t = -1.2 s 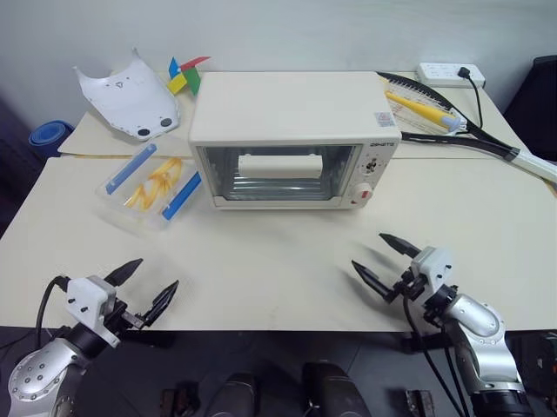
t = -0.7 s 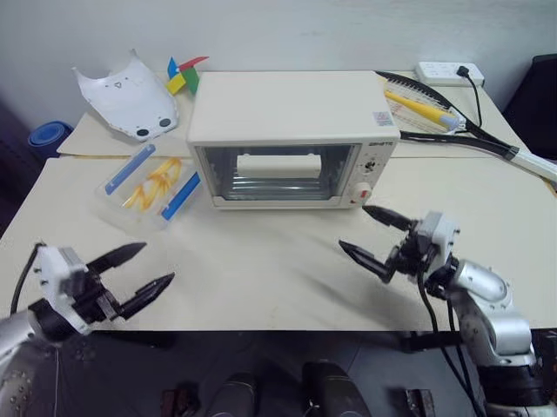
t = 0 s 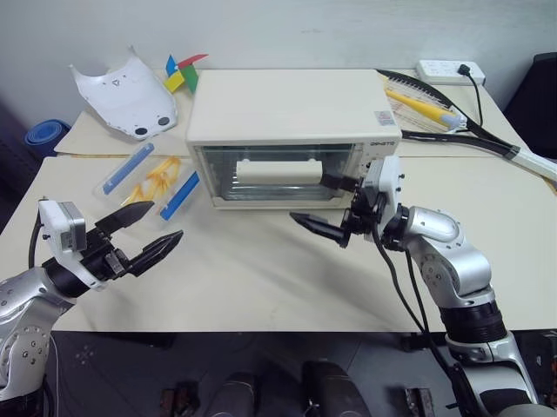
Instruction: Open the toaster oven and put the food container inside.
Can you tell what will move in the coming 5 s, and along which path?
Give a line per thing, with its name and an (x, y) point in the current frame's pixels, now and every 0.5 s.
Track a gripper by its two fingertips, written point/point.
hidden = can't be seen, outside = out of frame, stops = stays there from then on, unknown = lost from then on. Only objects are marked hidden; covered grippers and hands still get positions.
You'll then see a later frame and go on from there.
glass toaster oven door with white handle: (278, 177) (279, 218) (279, 231) (278, 244) (284, 245) (283, 245) (278, 244) stops
clear food container with blue clips and fries: (150, 186) (150, 186) (150, 186) (150, 186) (158, 184) (158, 184) (150, 184) (133, 196) (125, 229) (199, 226) (273, 222)
left gripper: (155, 202)/(183, 231) (186, 195)/(197, 207) (228, 213)/(229, 216) (171, 248)/(186, 253) (71, 252)/(107, 251) (93, 219)/(114, 219) (134, 194)/(137, 200) (101, 211)/(102, 216) (83, 228)/(83, 232) (155, 213)/(155, 217) (226, 198)/(226, 202)
right gripper: (310, 175)/(290, 214) (314, 232)/(303, 279) (356, 237)/(338, 279) (388, 217)/(362, 257) (358, 196)/(335, 243) (351, 197)/(329, 245) (354, 203)/(330, 248) (353, 208)/(329, 253) (351, 207)/(326, 251) (358, 207)/(331, 249) (366, 206)/(336, 246)

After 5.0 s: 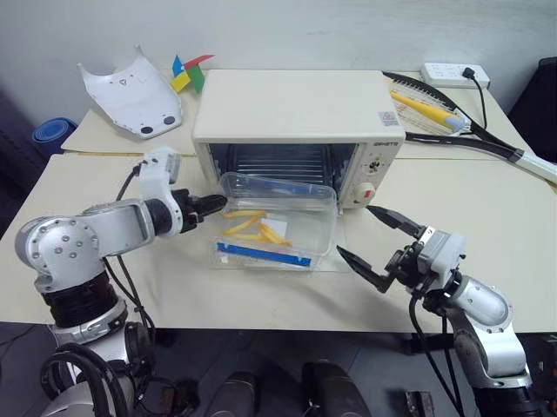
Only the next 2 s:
clear food container with blue clips and fries: (273, 222) (278, 221) (279, 195) (280, 181) (281, 174)
left gripper: (226, 198)/(226, 202) (200, 251)/(200, 256) (232, 228)/(233, 232) (210, 229)/(215, 242) (169, 250)/(178, 283)
right gripper: (366, 206)/(336, 246) (336, 269)/(328, 288) (311, 239)/(309, 245) (336, 228)/(335, 231) (368, 247)/(367, 250)

